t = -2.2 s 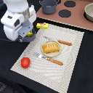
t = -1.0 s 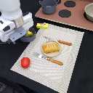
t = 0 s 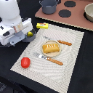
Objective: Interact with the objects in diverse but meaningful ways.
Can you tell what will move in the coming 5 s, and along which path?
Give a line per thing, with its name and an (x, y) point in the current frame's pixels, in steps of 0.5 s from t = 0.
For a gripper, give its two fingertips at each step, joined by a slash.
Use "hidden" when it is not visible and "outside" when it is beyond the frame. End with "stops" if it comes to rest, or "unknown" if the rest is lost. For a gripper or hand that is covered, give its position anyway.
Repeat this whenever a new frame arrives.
gray frying pan: (27, 35) (27, 36) (27, 36) (27, 37) (28, 35) (33, 30) (41, 23) (49, 16) (58, 7) (62, 4) (66, 1)
yellow cheese wedge: (27, 33) (27, 34) (27, 35) (27, 36) (28, 34) (33, 28) (41, 21) (48, 14) (57, 5) (62, 1) hidden
gripper: (14, 43)/(25, 37) (15, 43)/(24, 38) (18, 41)/(21, 40) (20, 41)/(20, 41) (20, 40)/(20, 39) (24, 32)/(24, 32) (32, 26)/(33, 25) (40, 20)/(41, 19) (49, 11)/(49, 11) (56, 6)/(56, 6) (61, 1)/(61, 1)

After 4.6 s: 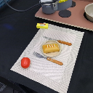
gray frying pan: (63, 3) (66, 0) (68, 0) (69, 0) (70, 0) (72, 1) (71, 3) (70, 6) (69, 7) (67, 9) (67, 10)
yellow cheese wedge: (63, 0) hidden hidden hidden hidden (71, 0) (70, 2) (69, 4) (68, 6) (67, 7) (66, 8)
gripper: (57, 6)/(57, 5) (61, 0)/outside outside outside outside (66, 3)/(66, 2) (65, 5)/(65, 5) (64, 7)/(64, 7) (62, 9)/(63, 9) (62, 10)/(62, 10) (61, 11)/(61, 11)

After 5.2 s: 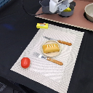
gripper: (61, 12)/(61, 12) (61, 12)/(63, 11) (61, 7)/(69, 2) (60, 4)/outside (57, 4)/outside (53, 7)/(63, 2) (46, 16)/(54, 11) (41, 20)/(48, 15) (42, 22)/(46, 15) (43, 24)/(46, 17) (43, 27)/(46, 19)

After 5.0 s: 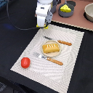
yellow butter box: (42, 26) (42, 26) (42, 26) (43, 26) (45, 25) (44, 25) (38, 32) (35, 36) (34, 40) (33, 43) (33, 42)
gripper: (43, 26)/(46, 19) (43, 29)/(45, 22) (43, 29)/(44, 24) (43, 27)/(44, 25) (47, 23)/(48, 21) (45, 26)/(46, 23) (39, 33)/(40, 29) (35, 37)/(37, 34) (33, 41)/(35, 37) (32, 43)/(34, 38) (30, 45)/(35, 36)

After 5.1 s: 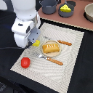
red tomato: (26, 63) (26, 63) (26, 63) (26, 63) (26, 63) (26, 63) (26, 63) (26, 63) (24, 63) (25, 62) (30, 54)
gripper: (29, 45)/(35, 36) (25, 48)/(33, 39) (21, 50)/(32, 41) (19, 51)/(32, 44) (20, 55)/(34, 48) (20, 60)/(35, 55) (18, 62)/(33, 59) (18, 63)/(32, 60) (17, 64)/(31, 61) (20, 63)/(28, 62) (26, 55)/(34, 53)

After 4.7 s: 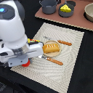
red tomato: (25, 62) (33, 49) (39, 38) (45, 27) hidden hidden hidden hidden hidden hidden (52, 0)
gripper: (22, 62)/(30, 60) (29, 51)/(37, 49) (35, 42)/(43, 39) (41, 33)/(48, 30) (46, 14)/(53, 11) (50, 3)/outside outside outside outside outside outside

